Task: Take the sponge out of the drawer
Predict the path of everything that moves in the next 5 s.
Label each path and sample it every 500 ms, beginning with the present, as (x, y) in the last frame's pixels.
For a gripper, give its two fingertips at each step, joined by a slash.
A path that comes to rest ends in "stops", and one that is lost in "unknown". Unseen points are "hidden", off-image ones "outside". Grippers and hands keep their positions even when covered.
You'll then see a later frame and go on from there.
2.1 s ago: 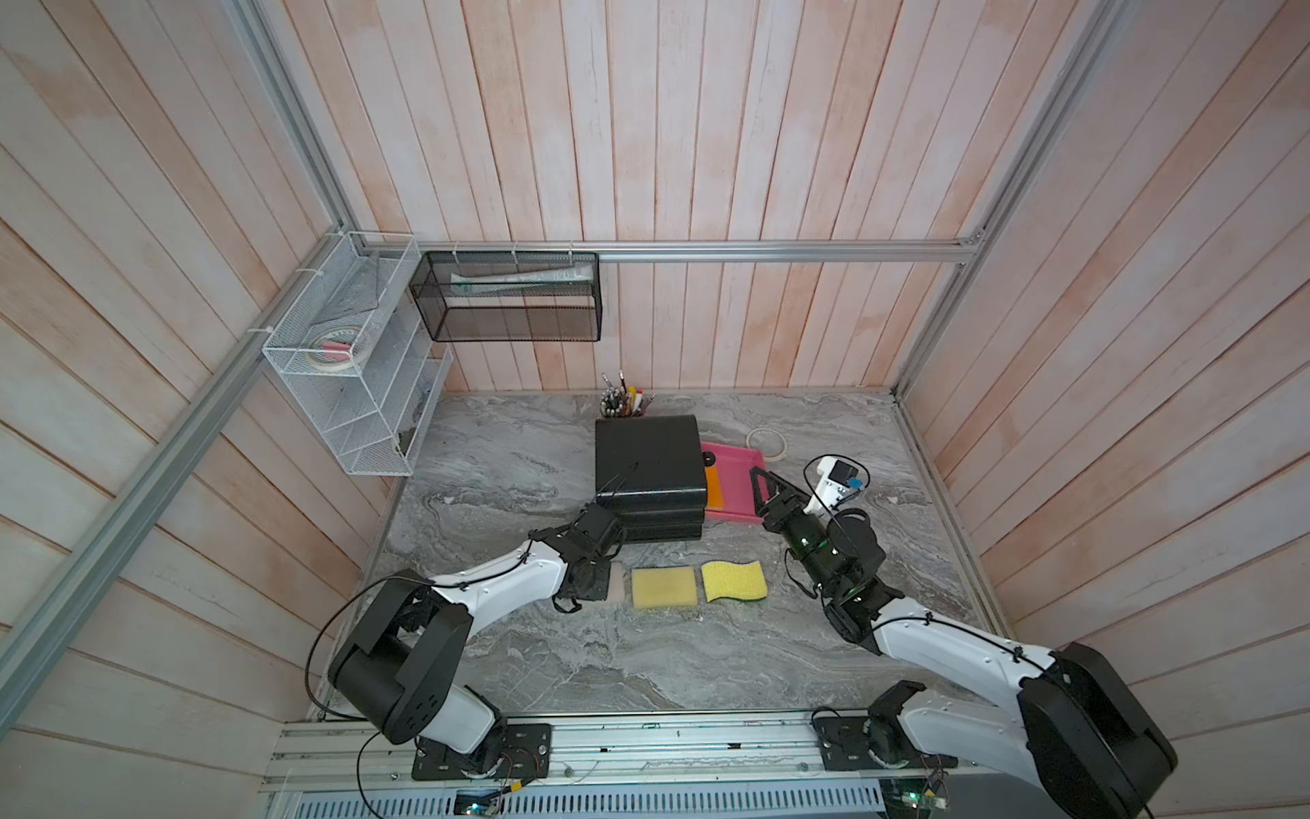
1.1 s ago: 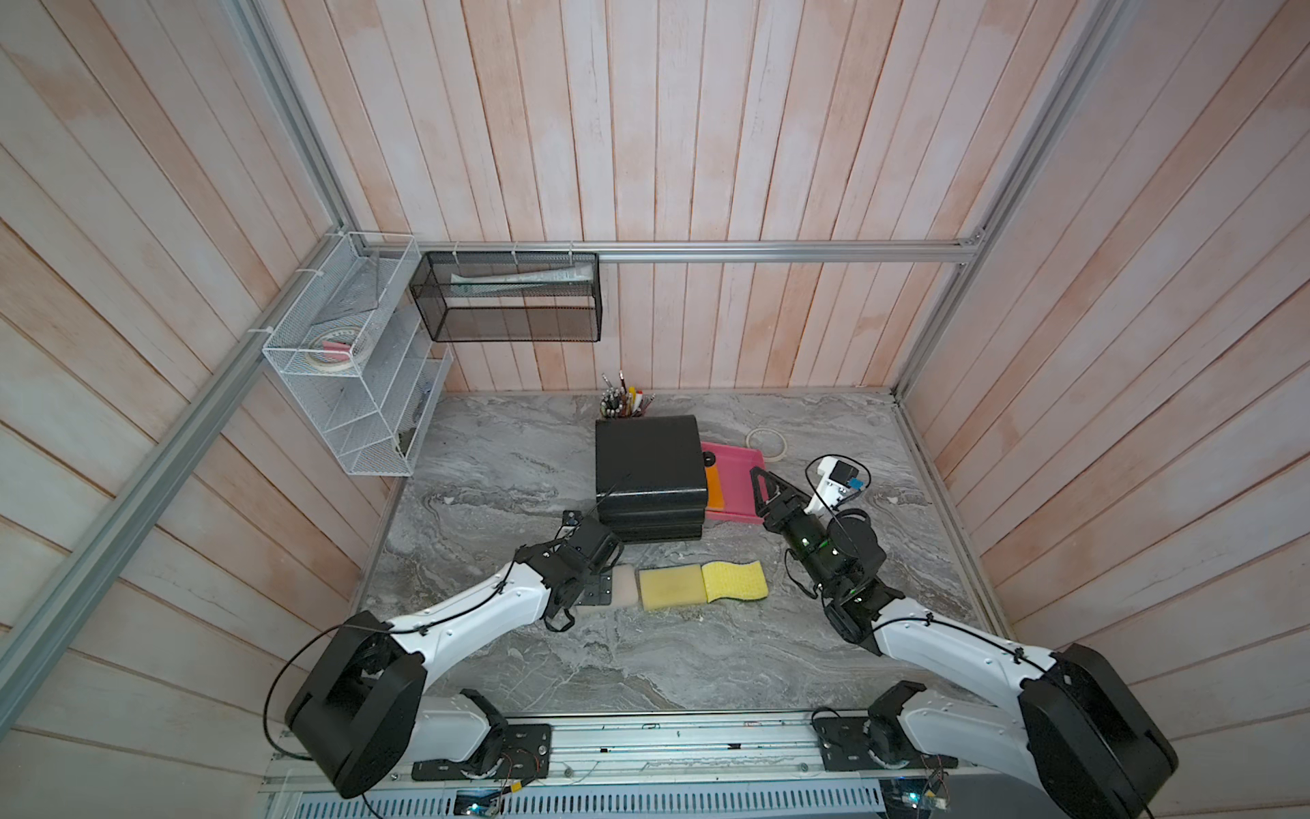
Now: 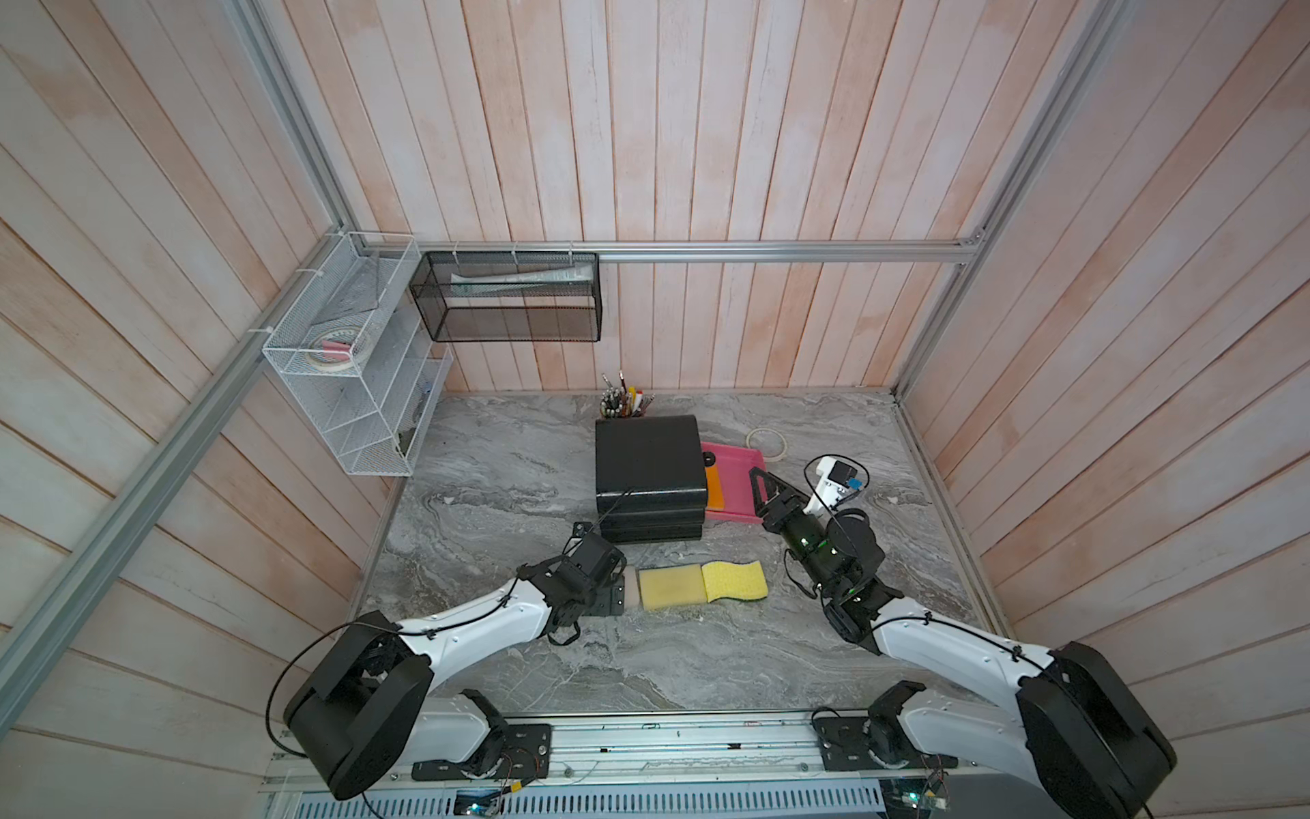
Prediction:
orange sponge: (708, 485) (708, 485) (708, 485) (708, 485) (708, 485) (708, 485) (708, 485) (708, 485) (710, 485) (721, 477) (750, 458)
robot's left gripper: (564, 590)/(615, 592) (567, 590)/(617, 595) (564, 588)/(614, 595) (571, 570)/(622, 574) (580, 527)/(631, 534) (576, 528)/(627, 537) (577, 528)/(627, 537) (584, 522)/(632, 535) (585, 511)/(634, 527) (584, 510)/(632, 528) (597, 507)/(643, 527)
robot's right gripper: (753, 469)/(765, 475) (754, 469)/(765, 475) (753, 469)/(765, 475) (754, 470)/(766, 476) (766, 453)/(784, 461) (731, 469)/(745, 474) (718, 471)/(730, 475) (711, 472)/(724, 476) (706, 472)/(713, 474) (722, 472)/(724, 472) (769, 437)/(770, 438)

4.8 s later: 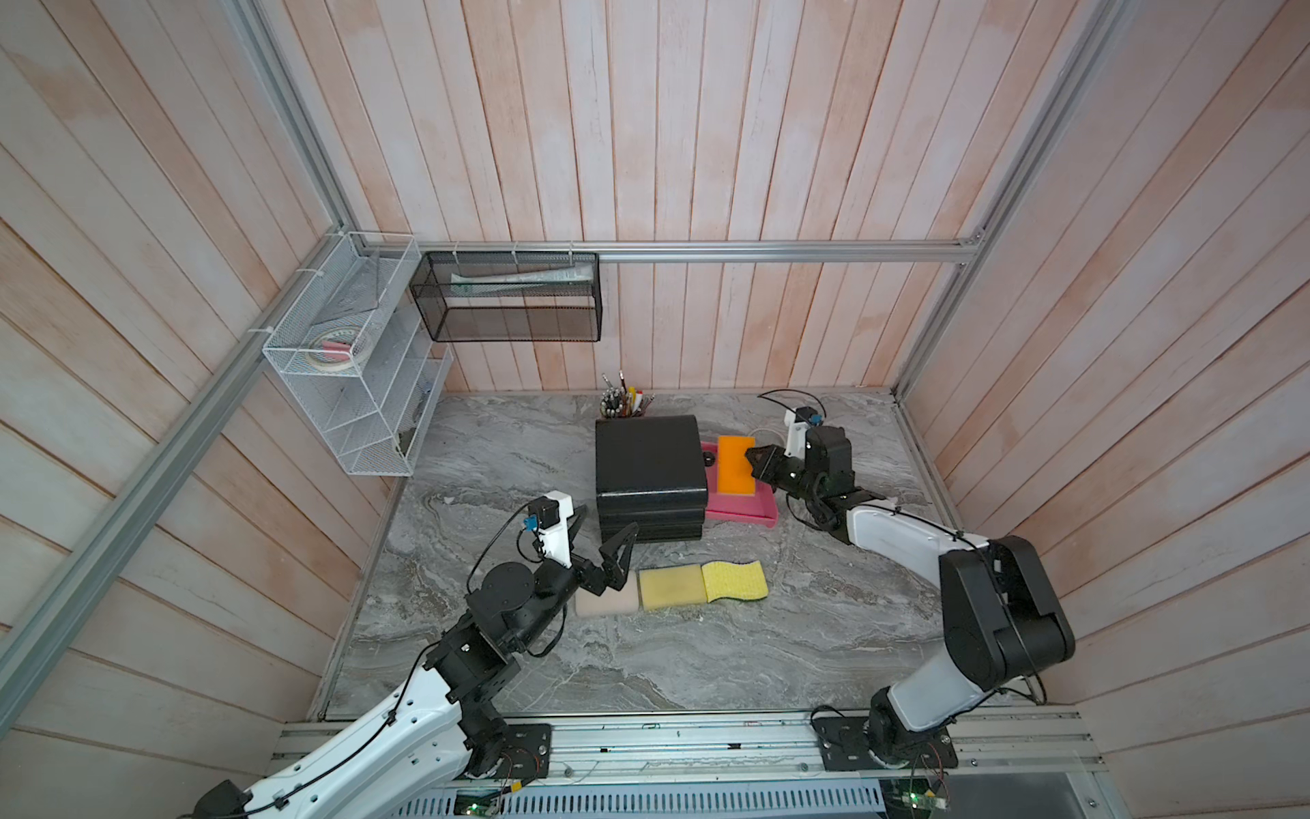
orange sponge: (735, 465) (768, 450) (725, 446) (701, 458) (678, 471) (665, 471) (657, 472) (647, 473) (632, 472) (655, 479) (702, 557)
robot's left gripper: (588, 508)/(636, 526) (610, 506)/(653, 530) (630, 498)/(667, 523) (632, 494)/(668, 516) (637, 495)/(672, 515) (641, 490)/(672, 510) (639, 487)/(662, 500) (641, 493)/(653, 501) (631, 496)/(632, 497) (648, 505)/(649, 505) (690, 573)/(690, 574)
robot's right gripper: (747, 452)/(748, 453) (784, 438)/(785, 438) (747, 437)/(748, 438) (719, 454)/(718, 455) (698, 464)/(698, 464) (679, 464)/(679, 464) (675, 466)/(674, 466) (669, 465)/(669, 466) (663, 465)/(661, 468) (714, 436)/(731, 439) (765, 452)/(797, 455)

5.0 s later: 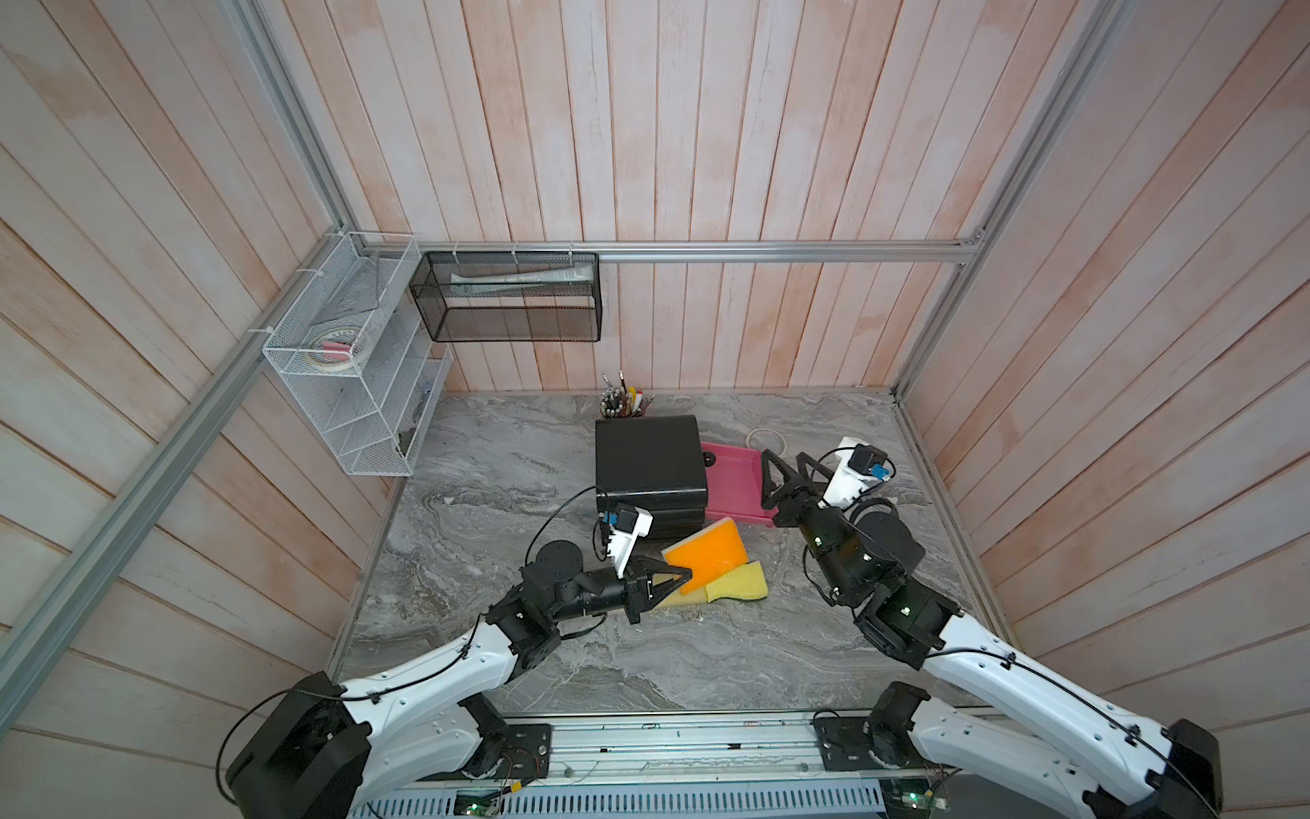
orange sponge: (702, 557) (729, 608) (749, 635) stops
robot's left gripper: (690, 573)/(690, 574) (714, 620)/(714, 620) (735, 644)/(735, 644) (733, 639)/(734, 639) (731, 635)/(736, 637) (727, 632)/(737, 636) (722, 630)/(734, 636) (714, 628)/(732, 637) (708, 626)/(727, 635) (710, 606)/(731, 618) (658, 527)/(691, 542)
robot's right gripper: (765, 452)/(797, 455) (772, 470)/(811, 473) (786, 479)/(824, 484) (787, 485)/(825, 490) (790, 485)/(827, 491) (792, 485)/(829, 492) (794, 485)/(831, 492) (795, 486)/(831, 494) (797, 485)/(834, 494) stops

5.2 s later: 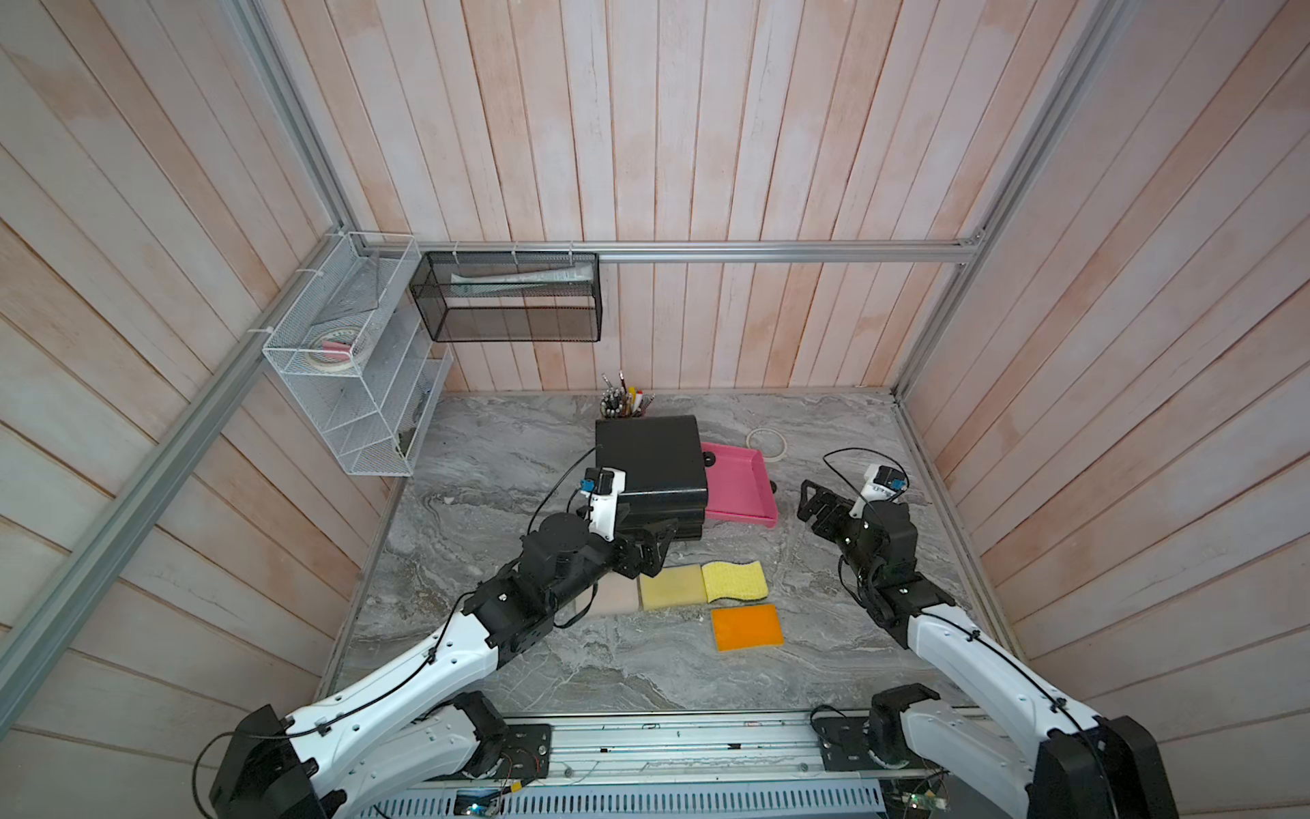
pink drawer with black knob: (735, 483) (735, 483) (735, 483) (729, 481) (704, 479) (695, 479) (685, 479) (682, 479) (673, 478) stops
robot's left gripper: (629, 507)/(675, 523) (599, 483)/(643, 490) (603, 481)/(644, 486) (610, 480)/(649, 486) (616, 481)/(654, 487) (575, 464)/(616, 466) (560, 477)/(601, 473) (570, 478)/(609, 475) stops
robot's right gripper: (806, 483)/(846, 502) (780, 485)/(806, 503) (764, 484)/(781, 499) (754, 488)/(767, 501) (730, 486)/(742, 497) (701, 471)/(712, 478) (703, 475)/(718, 479) (708, 499)/(729, 507) (684, 501)/(701, 507) (717, 488)/(738, 491) (716, 504)/(744, 512)

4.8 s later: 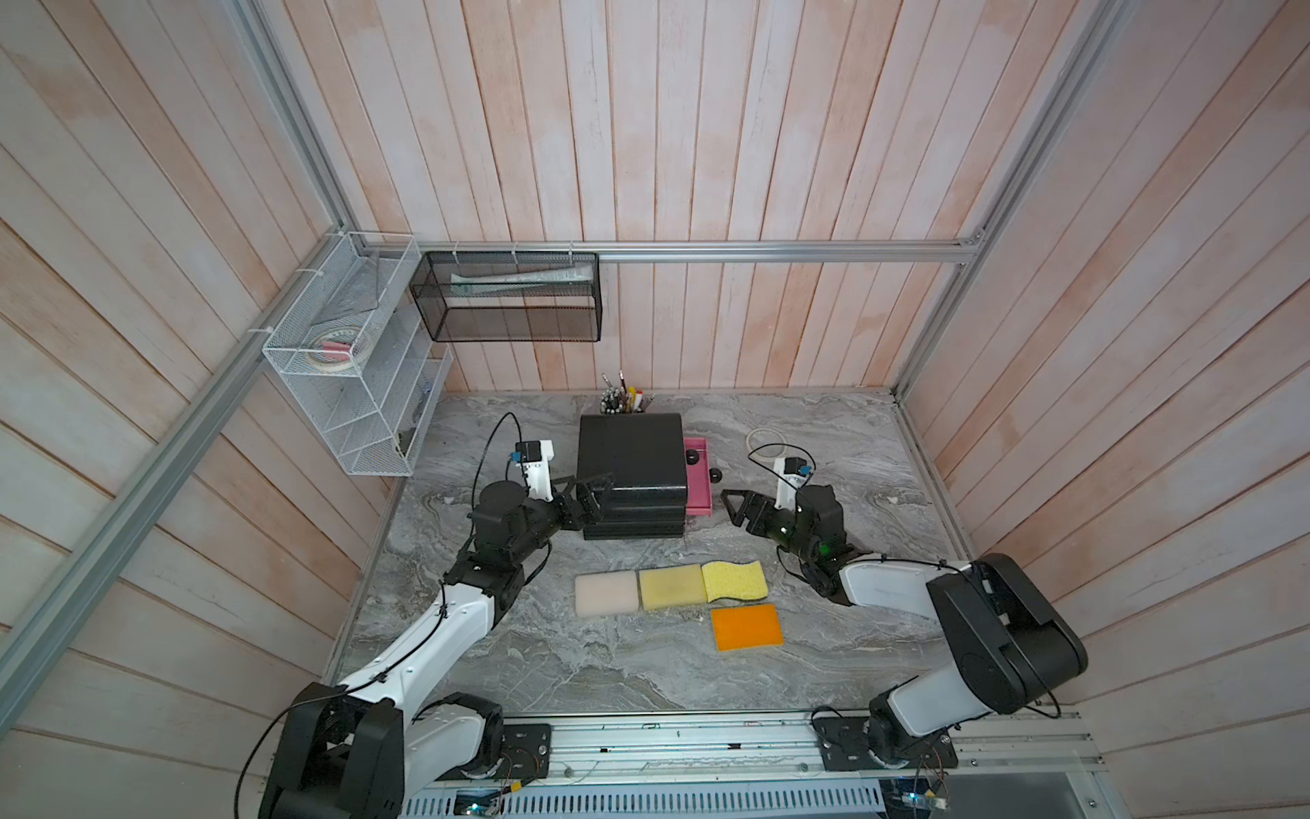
robot's right gripper: (723, 494)/(749, 501) (694, 499)/(721, 504) (690, 501)/(717, 504) (710, 497)/(727, 506) (696, 485)/(706, 493) (683, 488)/(690, 495) (697, 490)/(701, 495) (739, 492)/(745, 498) (751, 491)/(760, 499) (723, 481)/(740, 486) (720, 484)/(740, 485)

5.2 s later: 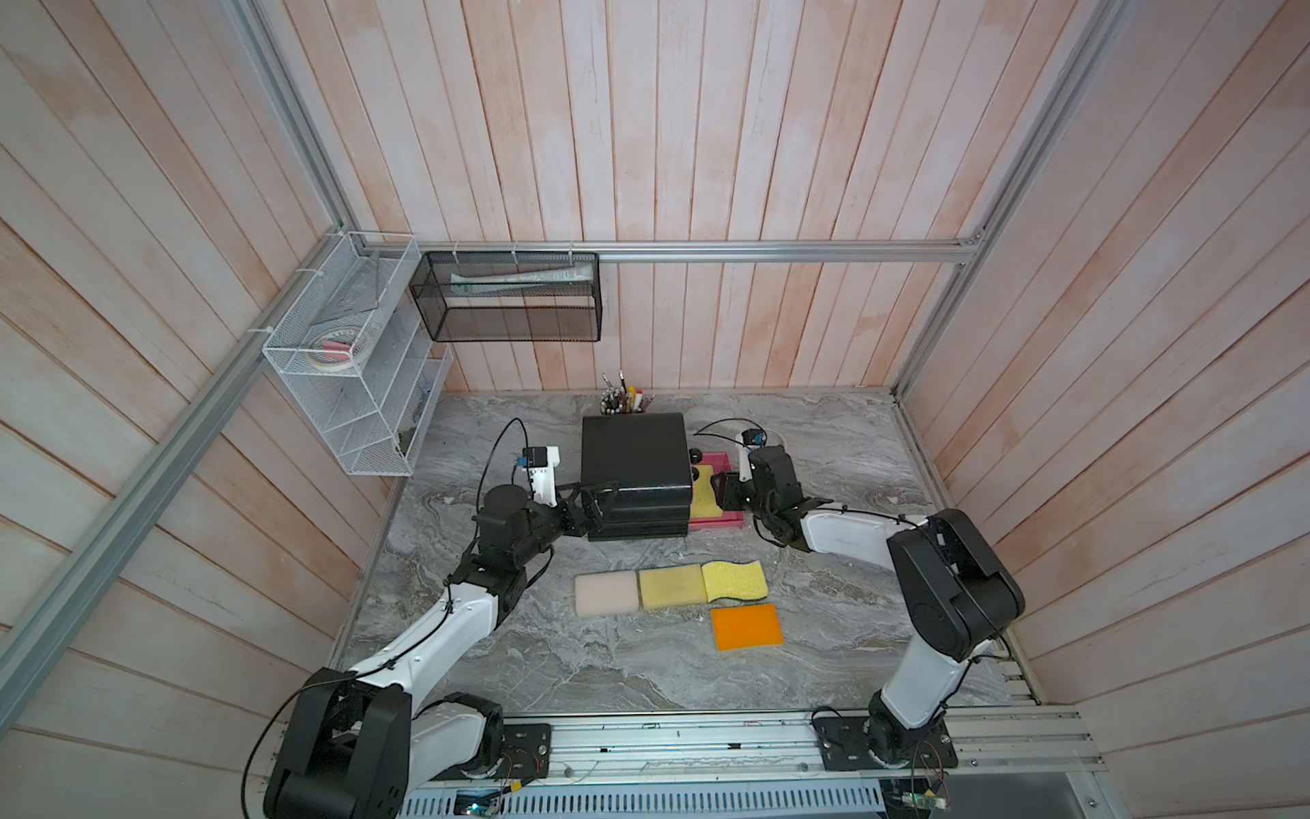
light yellow porous sponge: (702, 491) (702, 491) (706, 489) (706, 488) (716, 487) (747, 457) (714, 436) (698, 444) (684, 452) (680, 450) (671, 448)
robot's left gripper: (582, 486)/(617, 486) (582, 488)/(617, 489) (583, 491)/(618, 492) (583, 491)/(618, 493) (582, 489)/(617, 491) (586, 484)/(619, 491) (639, 495)/(670, 513) (652, 490)/(683, 505) (665, 477)/(685, 487) (678, 477)/(678, 477) (666, 483)/(666, 483)
robot's right gripper: (711, 479)/(731, 480) (699, 492)/(722, 492) (696, 491)/(722, 491) (706, 492)/(717, 493) (725, 490)/(726, 490) (757, 464)/(759, 464) (722, 450)/(722, 451) (704, 460)/(704, 460) (688, 469)/(688, 470) (685, 469)/(685, 469) (743, 450)/(742, 458)

